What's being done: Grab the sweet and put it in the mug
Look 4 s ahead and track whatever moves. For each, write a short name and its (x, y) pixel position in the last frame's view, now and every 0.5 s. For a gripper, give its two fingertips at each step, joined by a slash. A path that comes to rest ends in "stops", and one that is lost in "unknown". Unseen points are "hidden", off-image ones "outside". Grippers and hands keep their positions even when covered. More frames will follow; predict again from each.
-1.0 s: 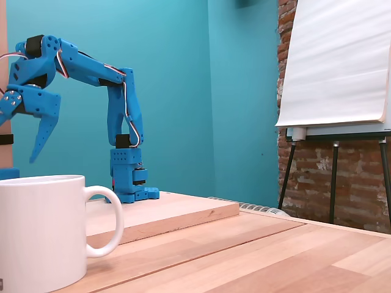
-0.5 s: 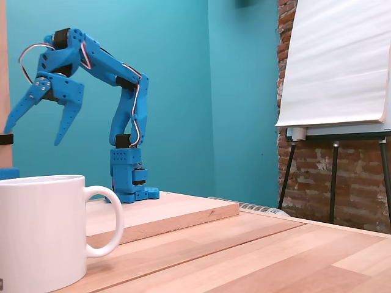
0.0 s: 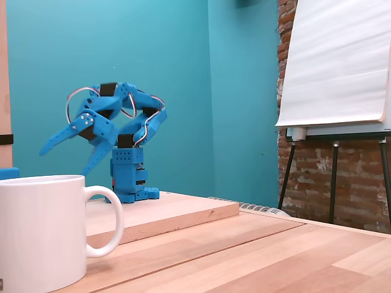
blue robot gripper: (81, 176)/(40, 154) (118, 177)/(82, 150) (155, 178)/(123, 146) (167, 178)/(140, 146) (172, 179)/(152, 149) (177, 180)/(163, 151) stops

